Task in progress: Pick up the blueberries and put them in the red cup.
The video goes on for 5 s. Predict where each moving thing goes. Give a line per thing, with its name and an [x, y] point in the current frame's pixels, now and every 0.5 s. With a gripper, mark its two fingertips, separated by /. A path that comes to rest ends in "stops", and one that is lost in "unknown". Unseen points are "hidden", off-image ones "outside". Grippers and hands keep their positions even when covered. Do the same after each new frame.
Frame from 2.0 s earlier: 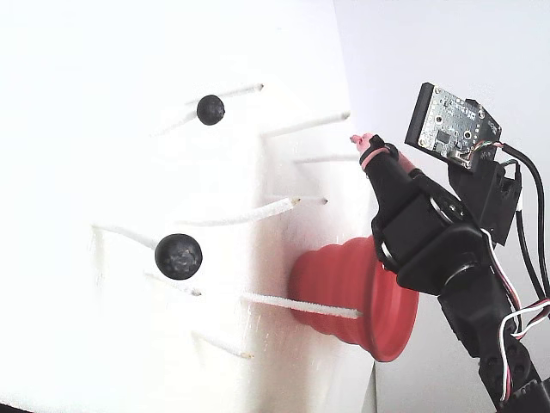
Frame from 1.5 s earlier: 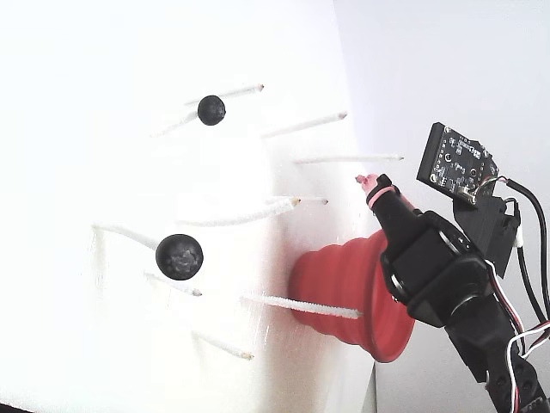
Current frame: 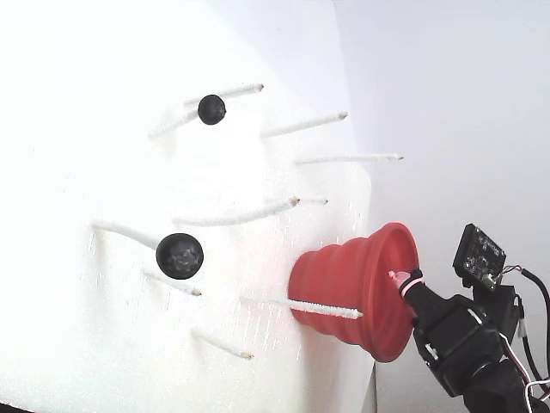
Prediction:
pink-tipped robot gripper: [400, 277]/[409, 283] [401, 272]/[407, 283] [411, 261]/[419, 276] [413, 252]/[425, 266] [390, 238]/[407, 249] [371, 219]/[394, 233] [346, 195]/[375, 209] [299, 179]/[333, 192] [253, 173]/[292, 186] [207, 168]/[250, 181] [182, 154]/[227, 168]

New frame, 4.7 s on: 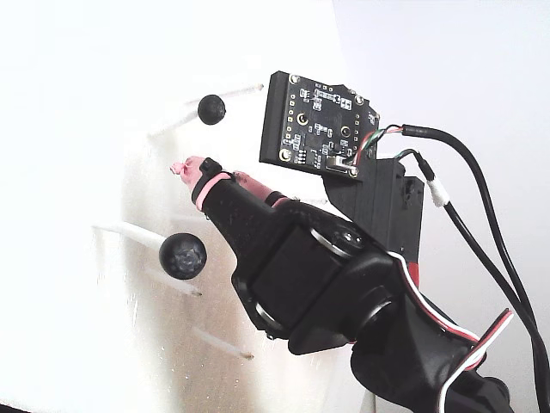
dark blueberry: [211, 110] [211, 110] [211, 110] [211, 110] [210, 103] [208, 99] [209, 100] [211, 101] [213, 102] [225, 105] [245, 110]
pink-tipped robot gripper: [189, 165]/[234, 179] [178, 146]/[222, 160] [188, 131]/[229, 146] [186, 118]/[226, 137] [182, 101]/[221, 122] [178, 93]/[216, 114] [181, 89]/[215, 108] [184, 90]/[215, 105] [186, 91]/[216, 105] [198, 94]/[227, 108] [218, 99]/[247, 113]

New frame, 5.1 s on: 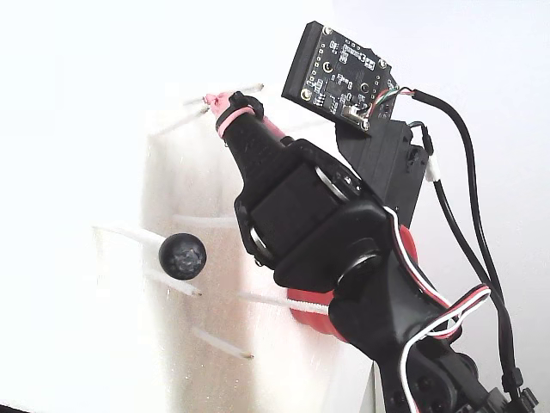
dark blueberry: [249, 111] [272, 132] [301, 155] [334, 179] [350, 212] hidden hidden hidden hidden [372, 305] hidden
pink-tipped robot gripper: [222, 100]/[251, 114] [244, 121]/[271, 132] [276, 145]/[299, 154] [311, 165]/[331, 175] [326, 198]/[346, 207] [351, 231]/[368, 239] [379, 264]/[393, 271] [396, 286]/[407, 293] [402, 299]/[410, 306] [395, 300]/[402, 309] [393, 293]/[402, 304]

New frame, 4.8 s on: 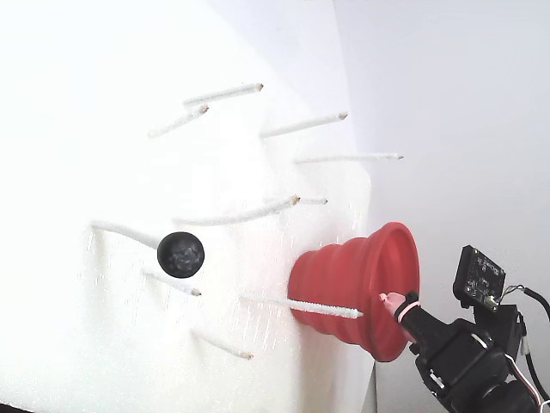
pink-tipped robot gripper: [391, 299]/[398, 308] [396, 285]/[408, 298] [412, 274]/[425, 289] [392, 285]/[414, 294] [374, 295]/[401, 300] [337, 298]/[369, 299] [297, 300]/[336, 298] [236, 309]/[285, 304] [182, 301]/[238, 296] [150, 277]/[209, 273] [137, 258]/[195, 256]

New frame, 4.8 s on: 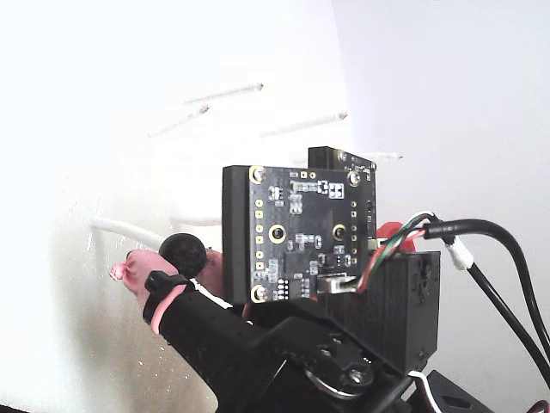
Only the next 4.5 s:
dark blueberry: [182, 256] [182, 258] [182, 260] [187, 265] [201, 277] [233, 286] [283, 289] hidden hidden hidden
pink-tipped robot gripper: [136, 262]/[196, 259] [138, 252]/[193, 251] [140, 243]/[190, 243] [147, 242]/[193, 243] [161, 255]/[204, 254] [190, 263]/[233, 261] [245, 266]/[282, 266] [290, 276]/[321, 278] [330, 288]/[356, 292] [371, 300]/[391, 305]

